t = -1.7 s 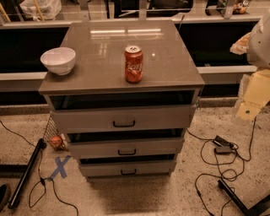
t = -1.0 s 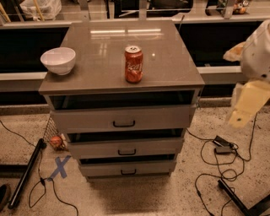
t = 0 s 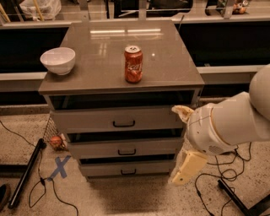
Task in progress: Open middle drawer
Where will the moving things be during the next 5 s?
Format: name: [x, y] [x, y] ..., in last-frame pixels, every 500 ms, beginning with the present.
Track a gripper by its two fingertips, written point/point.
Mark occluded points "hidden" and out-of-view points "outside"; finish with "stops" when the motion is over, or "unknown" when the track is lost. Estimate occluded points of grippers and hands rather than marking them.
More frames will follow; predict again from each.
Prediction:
robot gripper: [172, 109]/[174, 183] [170, 115]/[173, 180] [166, 120]/[173, 180] [160, 126]/[173, 182] [154, 132]/[173, 184] [155, 133]/[174, 183] [154, 132]/[172, 182] [156, 133]/[173, 178] [157, 138]/[173, 180] [152, 134]/[166, 174] [152, 132]/[165, 171]

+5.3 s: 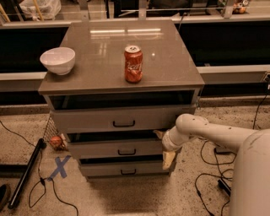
gray drawer with black handle: [126, 145] [126, 145] [126, 146] [126, 152] [126, 154] [126, 154] [126, 154] [126, 157] [126, 159] [126, 164] [126, 164]
robot gripper: [154, 131]/[165, 169] [157, 134]/[164, 166] [159, 137]/[163, 163] [160, 147]/[163, 163] [159, 149]/[165, 166] [158, 145]/[166, 172] [157, 142]/[168, 177] [158, 153]/[168, 179] [159, 164]/[167, 180] [161, 166]/[173, 186] [157, 153]/[176, 189]

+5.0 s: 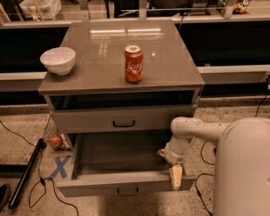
robot gripper: [157, 153]/[176, 189] [156, 148]/[175, 184] [156, 151]/[172, 181] [156, 156]/[168, 179] [158, 164]/[166, 178] [157, 159]/[167, 178] [153, 145]/[169, 179] [157, 141]/[172, 177] [157, 139]/[171, 173] [152, 153]/[157, 166] [150, 163]/[152, 168]

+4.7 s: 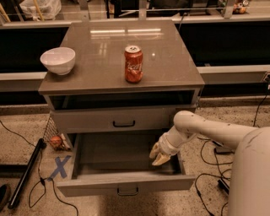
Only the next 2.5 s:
gray drawer with black handle: [126, 164] [126, 164] [126, 164] [126, 164] [126, 170] [126, 173]
robot gripper: [151, 157]/[154, 165] [149, 166]/[151, 170] [149, 170]/[151, 173] [151, 171]/[153, 174] [160, 182]/[164, 184] [168, 187]/[172, 189]

